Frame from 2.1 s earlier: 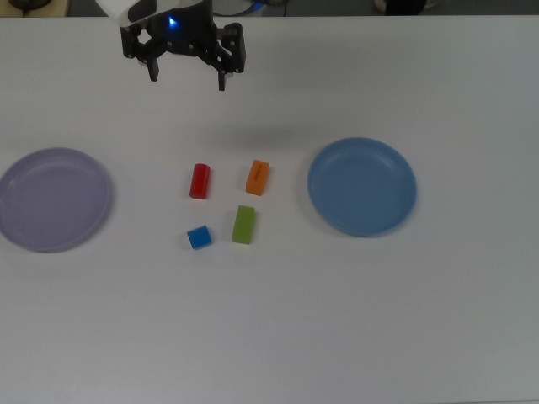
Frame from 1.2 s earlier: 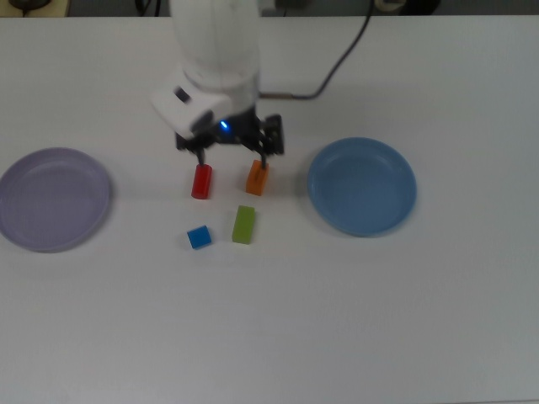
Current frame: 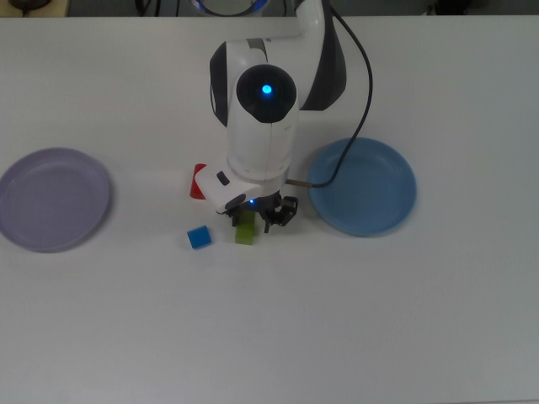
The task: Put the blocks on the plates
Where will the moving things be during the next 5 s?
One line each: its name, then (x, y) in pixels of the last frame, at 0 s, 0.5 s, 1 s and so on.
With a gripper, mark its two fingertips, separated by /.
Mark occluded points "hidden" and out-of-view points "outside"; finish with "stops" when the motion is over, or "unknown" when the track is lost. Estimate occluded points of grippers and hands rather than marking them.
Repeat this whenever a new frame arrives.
green block: (245, 226) (249, 223) (275, 198) (344, 196) (347, 206) stops
orange block: hidden hidden hidden (258, 178) (258, 178) (258, 178) (256, 178) (253, 178) (259, 174) (336, 164) (370, 183)
gripper: (236, 222)/(268, 228) (239, 227)/(256, 231) (276, 192)/(295, 193) (334, 196)/(351, 195) (336, 213)/(363, 211) (278, 194)/(329, 197) (228, 168)/(275, 177) (240, 170)/(266, 175) (246, 172)/(263, 173) (324, 151)/(341, 148) (360, 182)/(376, 178)

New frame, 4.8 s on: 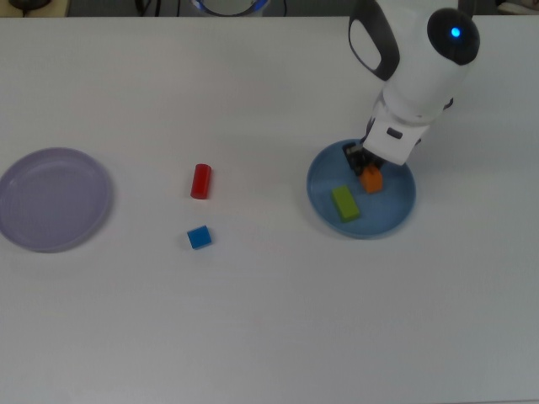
orange block: (370, 177) (371, 194) stops
blue cube: (200, 237) (200, 237) (200, 237) (200, 237) (199, 238) (198, 240) (156, 230) (88, 221) (59, 224) stops
gripper: (359, 169)/(374, 166) (360, 186)/(381, 181) (299, 196)/(348, 191) (189, 205)/(240, 208) (175, 222)/(220, 215) (184, 235)/(208, 231) (168, 237)/(190, 235) (78, 209)/(100, 211) (50, 219)/(71, 222) (38, 215)/(84, 223) (108, 172)/(158, 174)

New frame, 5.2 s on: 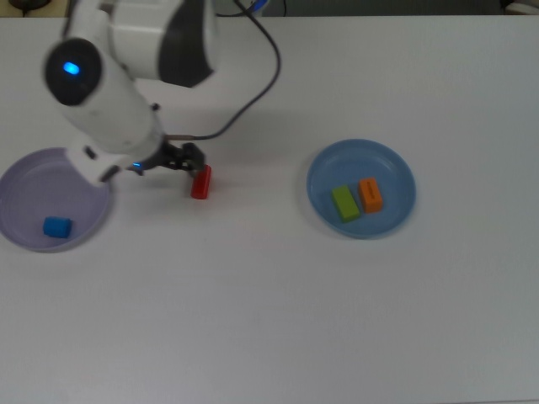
red cylinder: (201, 182) (201, 182) (175, 181) (129, 179) (75, 196) (73, 202) stops
gripper: (146, 172)/(195, 173) (188, 192)/(228, 192) (195, 193)/(212, 193) (123, 188)/(142, 189) (66, 206)/(85, 206) (61, 211)/(83, 212) (46, 210)/(96, 212) (110, 191)/(167, 193) (159, 121)/(223, 123) (161, 81)/(224, 85) (143, 21)/(209, 27)

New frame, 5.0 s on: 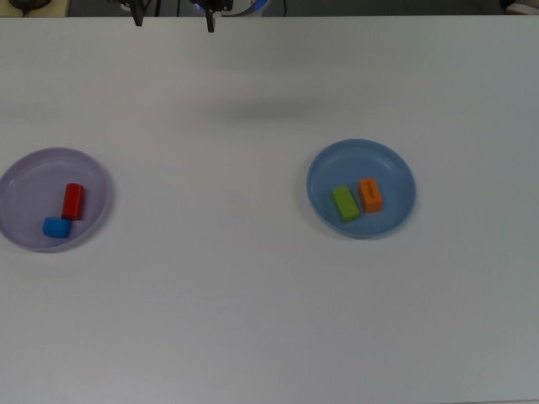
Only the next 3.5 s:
gripper: (143, 21)/(209, 27) (190, 17)/(255, 29) (181, 22)/(247, 35) (188, 10)/(255, 22) (189, 14)/(256, 26) (184, 15)/(251, 26) (184, 16)/(251, 27) (186, 25)/(251, 36)

